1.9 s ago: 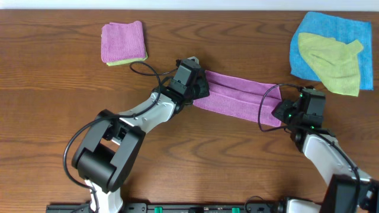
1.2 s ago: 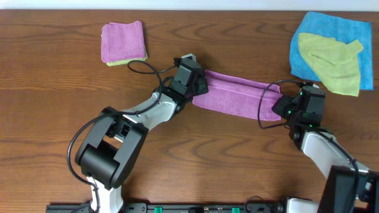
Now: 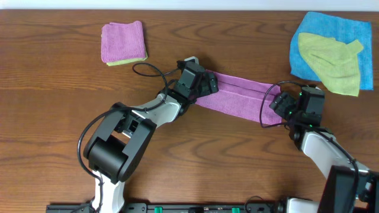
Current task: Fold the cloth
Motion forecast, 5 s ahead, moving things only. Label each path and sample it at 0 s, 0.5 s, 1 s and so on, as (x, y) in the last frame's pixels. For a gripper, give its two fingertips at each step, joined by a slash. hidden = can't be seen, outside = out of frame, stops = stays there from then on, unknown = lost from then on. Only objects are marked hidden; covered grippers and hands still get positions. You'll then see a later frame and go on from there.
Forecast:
robot's left gripper: (195, 84)/(217, 78) (205, 87)/(226, 83) (203, 99)/(225, 99) (202, 99)/(225, 99) (200, 95)/(222, 95) (209, 81)/(230, 80) (210, 77)/(230, 74) (204, 73)/(226, 70) stops
robot's right gripper: (276, 95)/(294, 108) (262, 95)/(281, 110) (250, 91)/(265, 102) (258, 73)/(273, 84) (258, 75)/(275, 87) (258, 88)/(280, 96) (260, 90)/(283, 98) (262, 106)/(287, 111) (267, 106)/(290, 111) (260, 100)/(280, 104) (268, 104)/(273, 106)

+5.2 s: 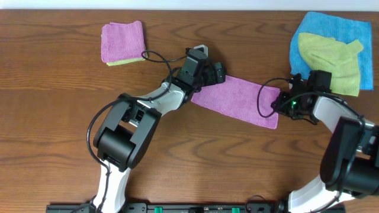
purple cloth: (236, 99) (241, 103) (240, 97) (239, 93) (236, 91) (233, 89) (229, 87) (224, 87) (221, 87) stops
robot's left gripper: (205, 72)/(226, 69) (198, 69)/(219, 64) (185, 72)/(207, 68) (184, 76)/(206, 72) (181, 80)/(204, 77) (165, 78)/(188, 75) (163, 83)/(186, 80) (163, 83)/(186, 80) (161, 82)/(184, 79) stops
robot's right gripper: (273, 106)/(273, 106) (279, 113)/(279, 113) (272, 100)/(272, 100) (263, 86)/(263, 86) (253, 82)/(253, 82) (243, 72)/(243, 72) (233, 67)/(233, 67) (221, 68)/(221, 68) (213, 76)/(213, 76) (207, 79)/(207, 79) (192, 75)/(217, 78)

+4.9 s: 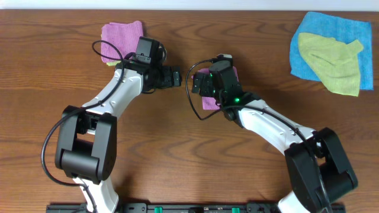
purple cloth: (220, 88) (220, 88) (220, 88) (221, 88) (224, 88) (228, 86) (229, 87) (229, 91) stops
robot's right gripper: (194, 76)/(219, 80) (197, 83)/(222, 85) (208, 93)/(225, 85) (213, 88)/(223, 82) (228, 84)/(228, 84) (237, 74)/(237, 74) (239, 78)/(239, 78) (235, 87)/(235, 87) (229, 91)/(236, 88) (219, 100)/(239, 92) (215, 105)/(236, 97)

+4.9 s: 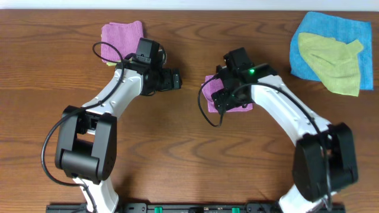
purple cloth: (229, 93) (229, 93) (228, 93) (227, 93) (227, 92) (226, 91) (226, 91) (223, 87) stops
robot's right gripper: (215, 107)/(235, 99) (222, 98)/(223, 98) (220, 104)/(220, 104) (201, 97)/(220, 91) (202, 94)/(217, 87) (204, 91)/(213, 87) (208, 89)/(208, 89) (206, 79)/(206, 79) (208, 79)/(209, 79) (195, 78)/(214, 72) (195, 75)/(211, 71)

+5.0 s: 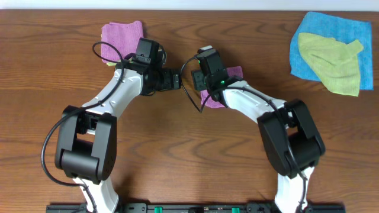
robot's left gripper: (159, 85)/(182, 82) (159, 85)/(182, 82) (159, 85)/(182, 82) (159, 85)/(182, 82) (159, 85)/(182, 82) (159, 85)/(182, 82) (159, 85)/(182, 82) (159, 85)/(182, 82) (161, 85)/(184, 82) (166, 76)/(189, 74) (162, 84)/(186, 82)
robot's right gripper: (195, 75)/(211, 71) (200, 77)/(205, 75) (199, 73)/(204, 71) (204, 72)/(204, 72) (199, 70)/(221, 66) (233, 61)/(257, 61) (229, 65)/(248, 68) (236, 69)/(239, 69) (228, 71)/(250, 73) (250, 80)/(282, 76) (268, 141)/(300, 141)

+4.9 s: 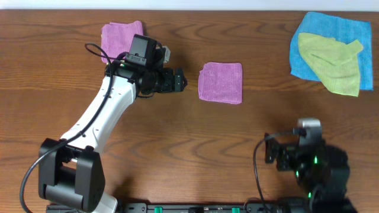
purple cloth: (220, 83) (220, 83) (220, 83) (220, 83) (220, 83) (220, 83) (220, 81) (220, 79) (220, 75) (214, 73) (163, 33)
robot's left gripper: (162, 84)/(187, 82) (163, 84)/(187, 83) (205, 98)/(230, 104) (207, 104)/(232, 96) (211, 114)/(221, 88) (212, 127)/(221, 103) (220, 116)/(227, 93) (218, 99)/(222, 76) (215, 86)/(215, 84) (209, 73)/(209, 72) (156, 22)/(156, 21)
robot's right gripper: (266, 135)/(298, 133) (272, 147)/(303, 151) (268, 151)/(299, 154) stops

